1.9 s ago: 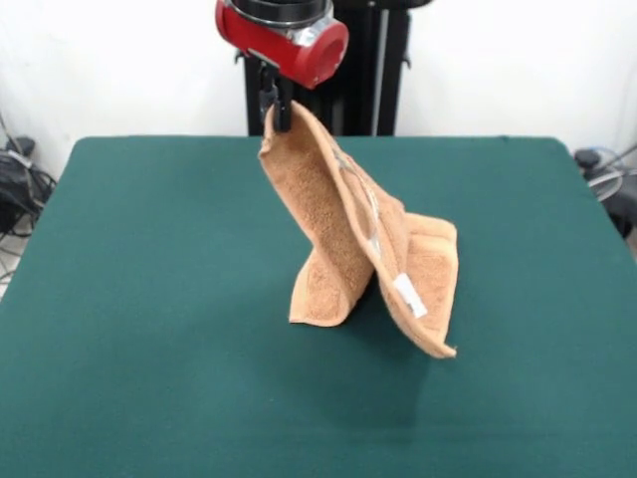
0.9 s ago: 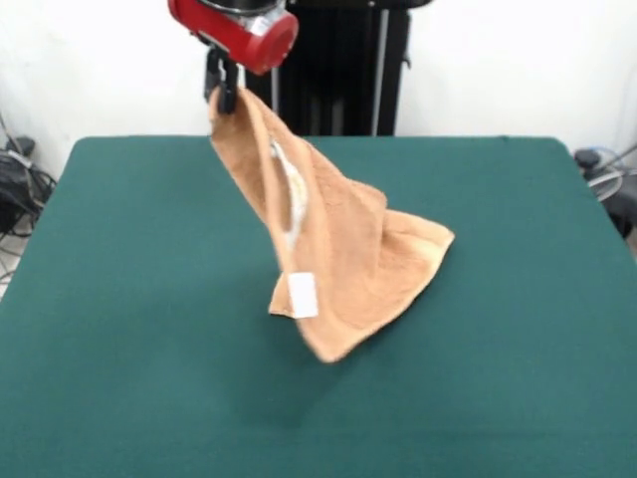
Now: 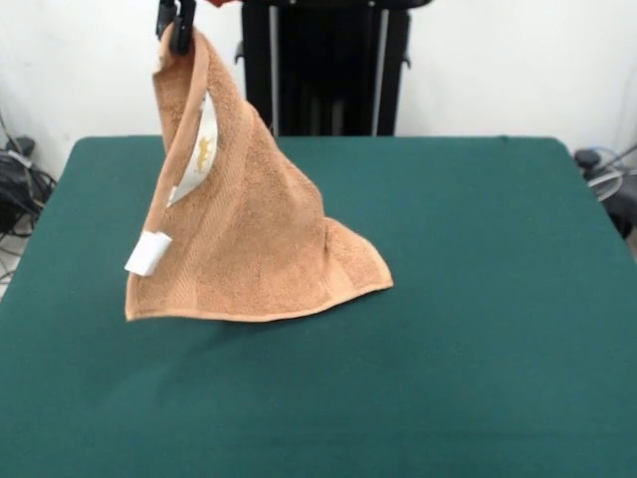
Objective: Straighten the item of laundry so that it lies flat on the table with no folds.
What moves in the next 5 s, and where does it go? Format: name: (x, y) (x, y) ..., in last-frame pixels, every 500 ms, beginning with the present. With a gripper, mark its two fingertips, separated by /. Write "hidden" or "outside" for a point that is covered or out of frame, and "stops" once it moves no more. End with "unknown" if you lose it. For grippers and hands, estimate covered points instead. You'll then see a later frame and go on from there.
orange towel: (237, 217) (240, 229) (251, 257) (260, 267) (259, 268) (241, 263) (209, 249) (195, 243) (203, 258) (211, 268) (211, 268)
gripper: (173, 48)/(173, 48) (175, 67)/(175, 67) (198, 155)/(198, 155) (245, 180)/(245, 180) (237, 182)/(237, 182) (161, 168)/(161, 168) (95, 133)/(95, 133) (64, 121)/(64, 121) (75, 172)/(61, 164) (115, 205)/(85, 190) (131, 199)/(101, 184)

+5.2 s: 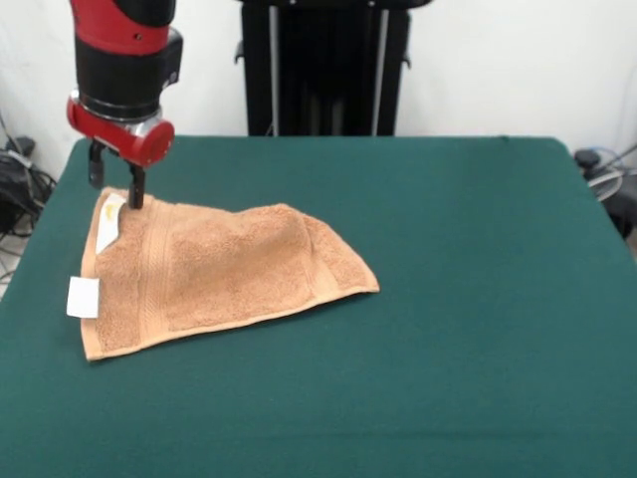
gripper: (133, 203)/(104, 188) (138, 229)/(109, 216) (185, 243)/(155, 231) (211, 237)/(181, 225) (208, 237)/(179, 224) (188, 233)/(161, 220) (164, 230)/(139, 216) (163, 229)/(138, 215) (160, 228)/(136, 214) (148, 207)/(125, 192) (131, 154)/(110, 136)

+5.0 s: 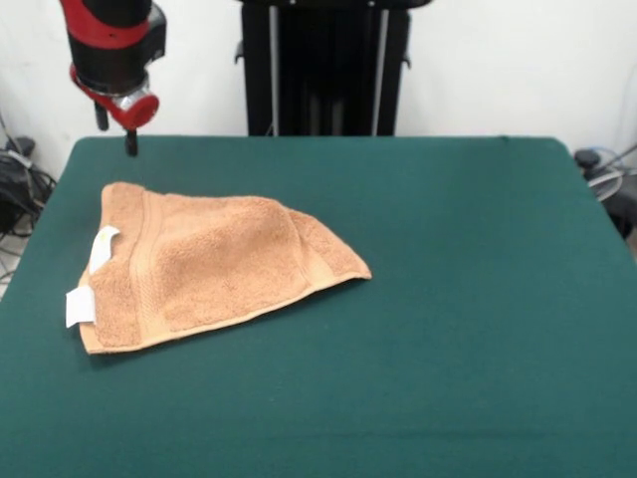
gripper: (131, 153)/(109, 135) (123, 148)/(101, 129) (145, 157)/(122, 140) (158, 183)/(132, 166) (169, 191)/(143, 174) (184, 188)/(159, 171) (205, 184)/(181, 167) (221, 188)/(198, 172) (231, 188)/(208, 172) (230, 193)/(208, 177) (231, 198)/(210, 183)

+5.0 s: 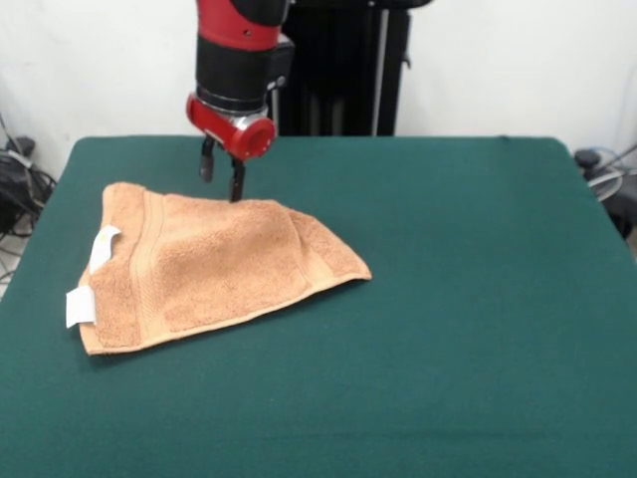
orange towel: (206, 264) (207, 265) (211, 266) (215, 268) (219, 269) stops
gripper: (231, 198)/(210, 183) (239, 206)/(218, 192) (267, 216)/(246, 202) (279, 225)/(258, 211) (283, 230)/(263, 217) (278, 225)/(260, 212) (305, 186)/(287, 173) (317, 175)/(298, 162) (327, 175)/(307, 162) (329, 178)/(308, 165) (325, 191)/(302, 178)

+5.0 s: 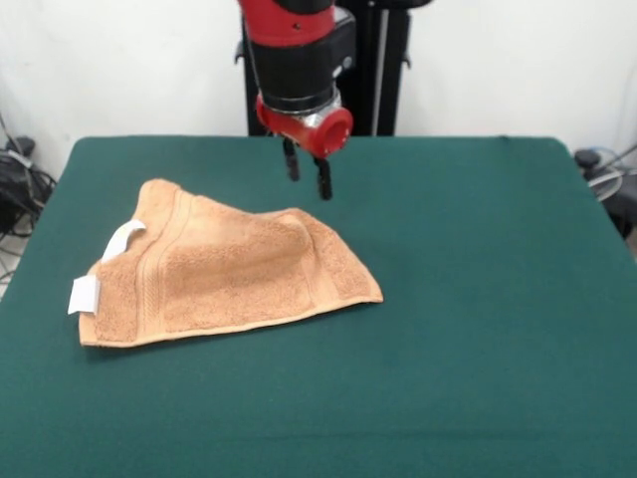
gripper: (322, 195)/(298, 182) (282, 223)/(258, 207) (229, 247)/(207, 229) (197, 264)/(176, 244) (190, 276)/(168, 256) (144, 293)/(123, 271) (98, 309)/(77, 284) (88, 322)/(68, 296) (103, 328)/(83, 301) (104, 329)/(84, 302) (98, 329)/(79, 302)

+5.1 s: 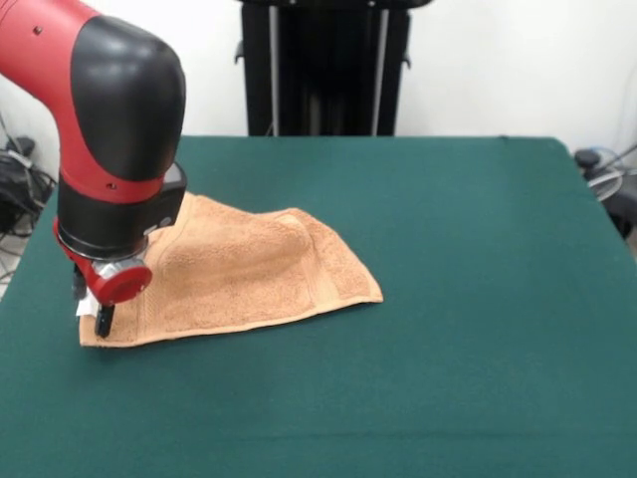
gripper: (98, 329)/(79, 302) (83, 333)/(65, 305) (61, 326)/(44, 297) (58, 334)/(40, 304) (82, 349)/(62, 318) (91, 356)/(73, 325) (101, 358)/(82, 328) (110, 360)/(92, 331) (95, 348)/(78, 318) (68, 334)/(51, 303) (66, 332)/(48, 301)

